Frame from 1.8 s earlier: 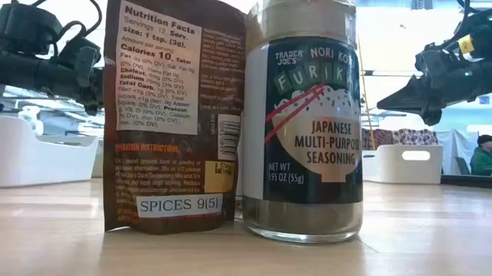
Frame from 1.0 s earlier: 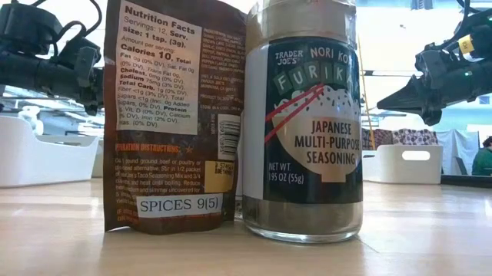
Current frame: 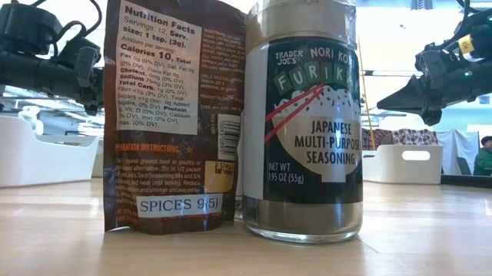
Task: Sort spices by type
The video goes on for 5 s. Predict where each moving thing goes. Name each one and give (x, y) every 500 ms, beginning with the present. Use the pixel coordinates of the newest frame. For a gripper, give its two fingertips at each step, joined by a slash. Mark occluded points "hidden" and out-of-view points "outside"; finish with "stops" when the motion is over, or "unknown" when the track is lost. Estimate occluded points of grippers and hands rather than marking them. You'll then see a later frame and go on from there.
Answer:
robot's left gripper: (141, 100)/(142, 99) (141, 100)/(142, 99) (141, 100)/(142, 99) (141, 100)/(142, 99) (142, 99)/(142, 97) (144, 78)/(144, 75) (144, 71)/(143, 68) (151, 50)/(149, 48) (153, 77)/(152, 76) (168, 70)/(166, 69) (177, 65)/(172, 59)
robot's right gripper: (377, 107)/(377, 107) (377, 107)/(377, 107) (377, 107)/(377, 107) (374, 92)/(374, 92) (370, 65)/(370, 65) (356, 54)/(356, 55) (312, 33)/(312, 39) (282, 11)/(280, 20) (274, 32)/(272, 40) (266, 38)/(264, 46) (263, 28)/(262, 41)

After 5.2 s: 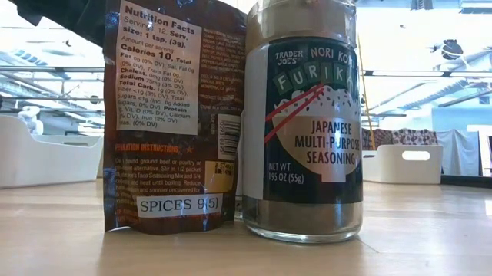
robot's left gripper: (172, 69)/(167, 65) (170, 46)/(165, 41) (172, 33)/(168, 31) (177, 48)/(178, 47) (175, 58)/(173, 55) stops
robot's right gripper: (265, 35)/(262, 45) (254, 48)/(258, 58) (263, 92)/(269, 98) (257, 112)/(264, 116) (242, 110)/(252, 116) (241, 121)/(254, 128) (241, 128)/(255, 132) (242, 131)/(257, 134) (241, 144)/(256, 146) stops

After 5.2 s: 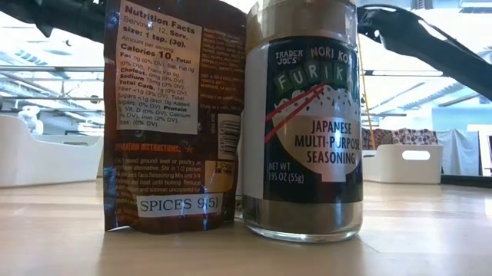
robot's left gripper: (176, 54)/(174, 52) (175, 54)/(174, 52) (174, 58)/(173, 56) (173, 63)/(171, 60) (174, 60)/(173, 56) (174, 59)/(173, 56) (174, 59)/(173, 56) (174, 59)/(173, 56) (174, 58)/(173, 55) (176, 43)/(172, 35) (173, 24)/(163, 13)
robot's right gripper: (240, 136)/(253, 138) (255, 97)/(267, 102) (297, 77)/(308, 81) (353, 100)/(366, 102) (363, 126)/(374, 127) (362, 140)/(371, 141) (361, 147)/(369, 147) (363, 148)/(371, 147) (362, 128)/(371, 128) (340, 103)/(348, 108) (326, 76)/(331, 90)

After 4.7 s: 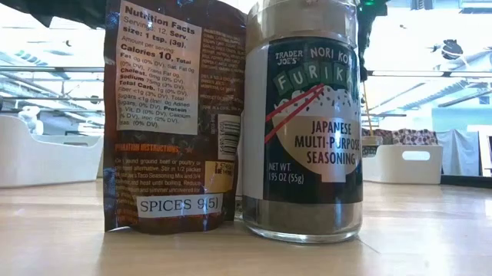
furikake seasoning jar with dark label: (302, 111) (302, 111) (302, 111) (302, 111) (302, 111) (302, 111) (302, 111) (302, 111) (303, 111) (304, 111) (314, 103)
robot's left gripper: (175, 31)/(168, 22) (172, 16)/(160, 4) (169, 3)/outside (157, 4)/outside (149, 0)/outside (144, 6)/outside (143, 8)/outside stops
robot's right gripper: (331, 93)/(337, 102) (319, 55)/(324, 76) outside outside outside outside/(289, 8) outside/(287, 19) outside/(297, 40) (304, 12)/(296, 64) (289, 36)/(291, 84) (289, 42)/(295, 83)

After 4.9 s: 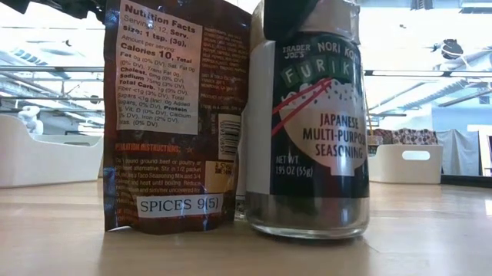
furikake seasoning jar with dark label: (307, 108) (343, 81) (339, 56) (334, 31) (367, 66) (388, 91) (393, 100) (393, 113) (383, 125) (380, 141) (378, 150)
robot's left gripper: (144, 10)/outside (144, 10)/outside (143, 13)/outside (157, 20)/(137, 7) (174, 53)/(165, 51) (179, 51)/(177, 49) (177, 61)/(173, 58) (178, 59)/(174, 56) (177, 61)/(173, 58) stops
robot's right gripper: (291, 43)/(296, 85) (324, 20)/(323, 58) outside/(327, 18) (328, 19)/(335, 29) (373, 70)/(383, 73) (375, 86)/(385, 86) (382, 93)/(394, 93) (381, 103)/(393, 104) (369, 115)/(381, 116) (367, 133)/(379, 133) (366, 141)/(378, 141)

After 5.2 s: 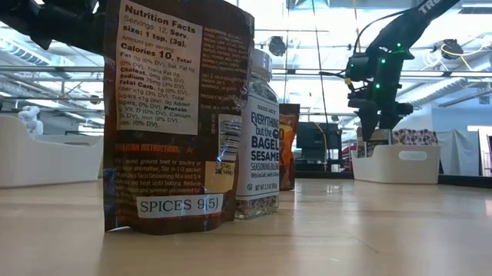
robot's left gripper: (176, 64)/(172, 61) (176, 64)/(172, 62) (177, 64)/(172, 61) (177, 61)/(173, 57) (163, 66)/(151, 51) (110, 66)/(89, 45) outside outside outside outside outside
robot's right gripper: (367, 141)/(379, 142) (364, 141)/(381, 142) (361, 138)/(377, 139) (341, 109)/(356, 112) (293, 66)/(300, 77) (257, 6)/(258, 31) (200, 0)/(204, 27) outside/(181, 5) outside/(181, 1) outside/(182, 6) outside/(184, 10)

